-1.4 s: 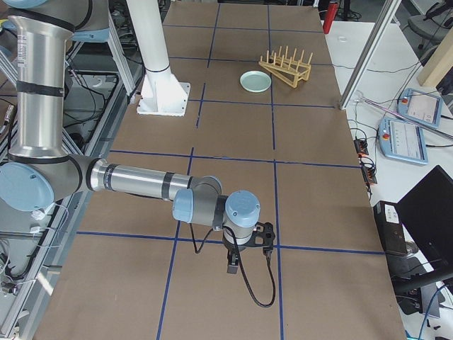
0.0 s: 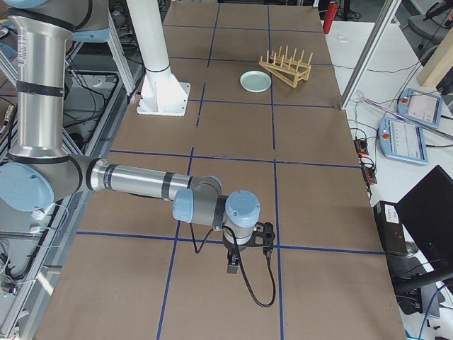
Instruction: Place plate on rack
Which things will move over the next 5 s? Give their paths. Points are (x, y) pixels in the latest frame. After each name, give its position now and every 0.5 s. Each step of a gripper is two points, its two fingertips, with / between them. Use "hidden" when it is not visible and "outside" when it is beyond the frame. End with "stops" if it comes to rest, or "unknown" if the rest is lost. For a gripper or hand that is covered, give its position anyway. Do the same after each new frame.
right gripper: outside outside outside outside outside outside (255, 80)/(253, 74) (256, 89)/(255, 82) (257, 95)/(256, 87) stops

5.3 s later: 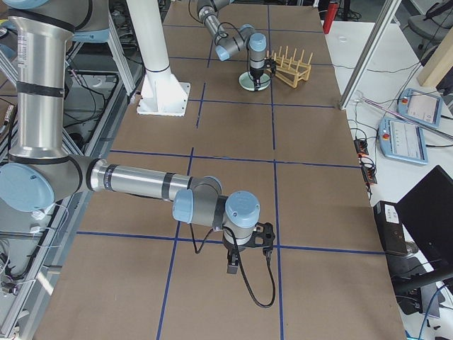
pale green plate: (255, 81) (262, 64) (270, 48) (286, 38) (296, 37) (305, 36) (304, 41) (302, 47) (302, 51) (302, 54) (302, 56)
right gripper: (256, 91)/(256, 89) (267, 67)/(266, 65) (279, 44)/(278, 43) (296, 28)/(294, 28) (303, 24)/(302, 25) (310, 20)/(309, 21) (309, 26)/(308, 26) (307, 33)/(305, 34) (306, 36)/(303, 38) (305, 39)/(302, 42) (306, 36)/(300, 42)

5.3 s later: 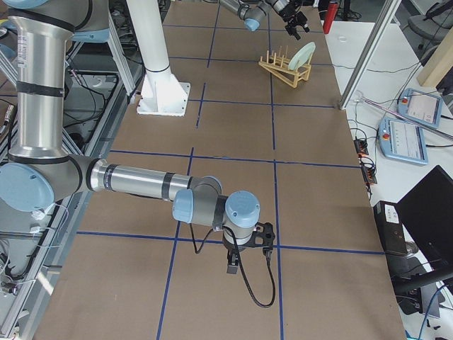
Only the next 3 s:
right gripper: (308, 31)/(299, 39) (299, 23)/(292, 25) outside outside outside outside outside

